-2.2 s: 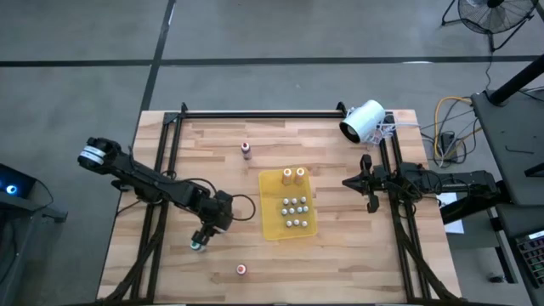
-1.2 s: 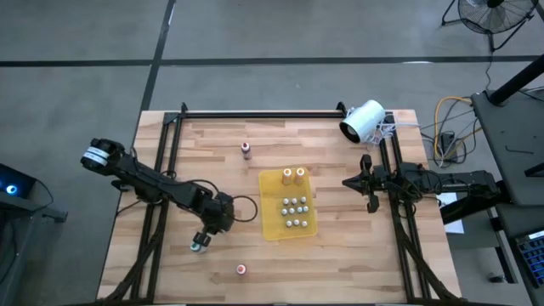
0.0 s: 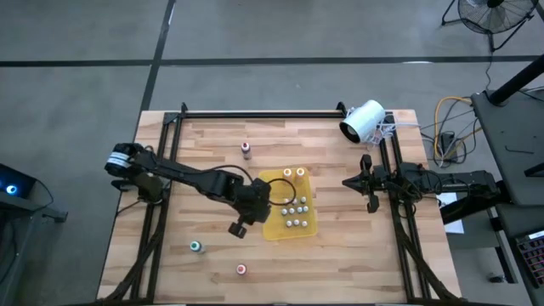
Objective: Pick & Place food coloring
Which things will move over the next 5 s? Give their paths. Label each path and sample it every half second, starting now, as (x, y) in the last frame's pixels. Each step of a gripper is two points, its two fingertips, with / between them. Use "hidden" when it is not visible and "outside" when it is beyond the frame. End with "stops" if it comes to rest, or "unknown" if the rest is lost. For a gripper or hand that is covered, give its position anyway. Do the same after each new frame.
robot's left gripper: (264, 216)/(262, 219) (274, 218)/(273, 220) (280, 221)/(278, 224) (279, 222)/(278, 225) (283, 224)/(282, 226) (284, 223)/(283, 226) (284, 224)/(283, 226) (284, 222)/(281, 229) (282, 218)/(280, 225) (274, 212)/(271, 220) (260, 200)/(257, 208)

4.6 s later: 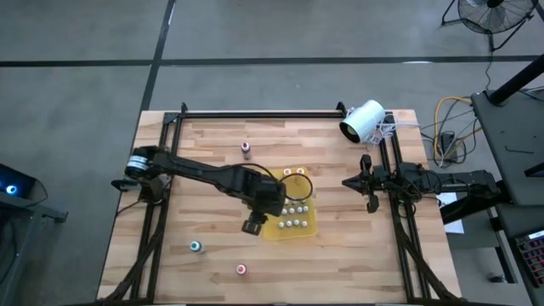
robot's left gripper: (272, 211)/(269, 218) (257, 198)/(255, 206) (253, 185)/(251, 193) (246, 155)/(246, 163) (239, 131)/(242, 145) (240, 127)/(243, 140) (235, 128)/(237, 141) (240, 132)/(242, 144) (244, 140)/(245, 152) stops

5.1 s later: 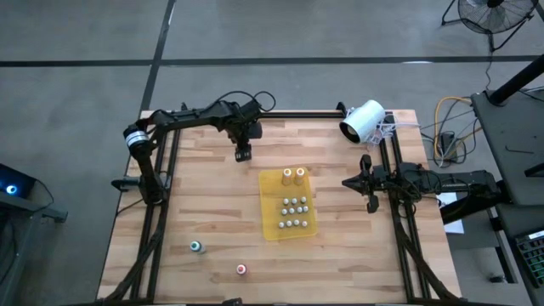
purple food coloring bottle: (246, 151) hidden hidden (264, 163) (270, 170) hidden (276, 176) stops
robot's left gripper: (248, 142)/(249, 149) (247, 143)/(248, 148) (253, 134)/(253, 139) (264, 154)/(264, 160) (270, 163)/(270, 168) (272, 169)/(272, 174) (276, 171)/(276, 176) (280, 170)/(280, 175) (280, 171)/(279, 176) (279, 169)/(278, 178) (275, 162)/(274, 172)

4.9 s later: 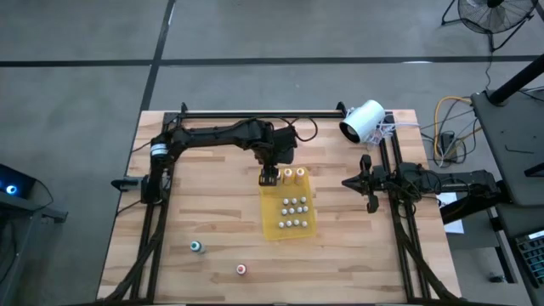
robot's left gripper: (275, 163)/(275, 173) (267, 168)/(267, 178) (240, 186)/(237, 197) (212, 206)/(206, 217) (202, 224)/(194, 234) (197, 231)/(188, 240) (191, 240)/(177, 251) (193, 240)/(180, 250) (200, 244)/(187, 255) (204, 239)/(193, 250) (202, 243)/(193, 253)

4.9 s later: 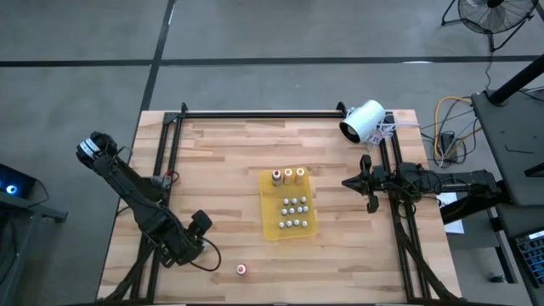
teal food coloring bottle: (198, 247) (199, 247) (201, 247) (225, 236) (260, 208) (262, 195) (263, 181) (265, 173) (268, 174) stops
robot's left gripper: (202, 243)/(193, 253) (200, 246)/(195, 251) (202, 246)/(198, 251) (224, 230)/(220, 236) (258, 201)/(256, 207) (264, 174)/(262, 180) (264, 164)/(264, 170) (264, 164)/(264, 169) (268, 167)/(268, 172) stops

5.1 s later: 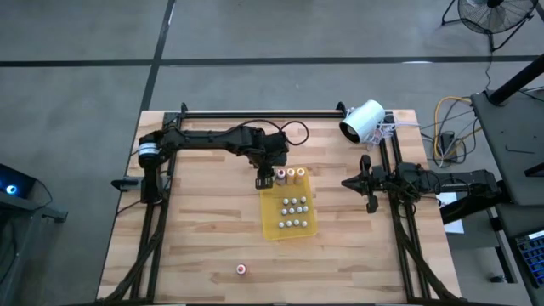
robot's left gripper: (272, 167)/(272, 172) (272, 167)/(273, 172) (273, 167)/(273, 172) (271, 170)/(271, 175) (274, 169)/(274, 174) (274, 168)/(274, 174) (272, 166)/(273, 172) (274, 163)/(274, 169) (274, 156)/(274, 163) (262, 171)/(262, 178) (261, 197)/(260, 205)

